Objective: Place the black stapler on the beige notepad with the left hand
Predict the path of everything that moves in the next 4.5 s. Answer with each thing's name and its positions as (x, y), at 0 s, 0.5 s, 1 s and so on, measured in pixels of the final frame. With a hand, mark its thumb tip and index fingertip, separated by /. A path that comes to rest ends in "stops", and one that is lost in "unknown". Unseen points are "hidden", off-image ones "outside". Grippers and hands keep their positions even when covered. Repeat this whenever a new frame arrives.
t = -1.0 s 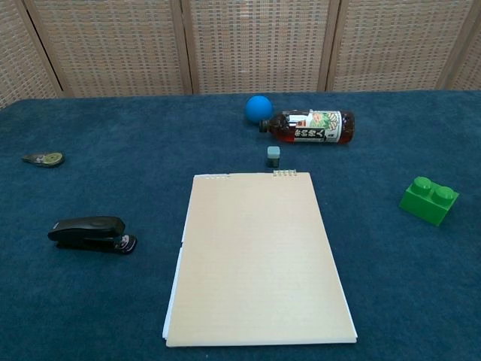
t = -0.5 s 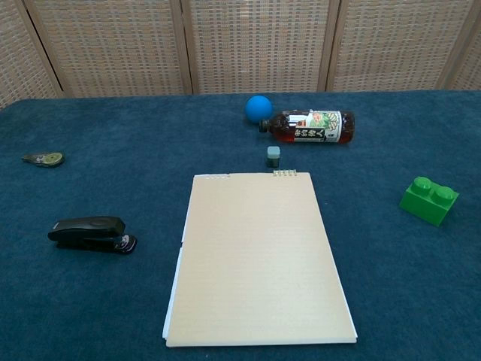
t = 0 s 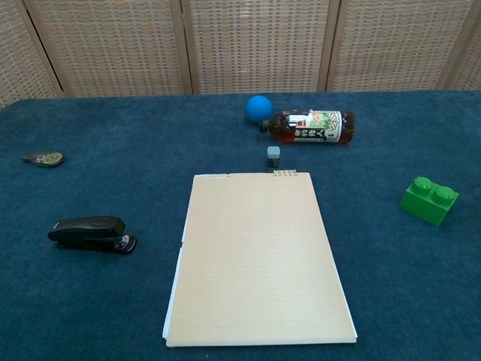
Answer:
black stapler: (92, 234) (92, 234) (92, 234) (94, 232) (115, 220) (168, 198) (221, 217) (225, 233) stops
left robot hand: outside (0, 203)/(28, 138) (68, 238)/(96, 183) (101, 250)/(119, 212) (129, 229)/(135, 207) (181, 207)/(191, 185) (234, 227)/(244, 205) (237, 244)/(256, 217) (221, 199)/(260, 123) (10, 199)/(39, 86)

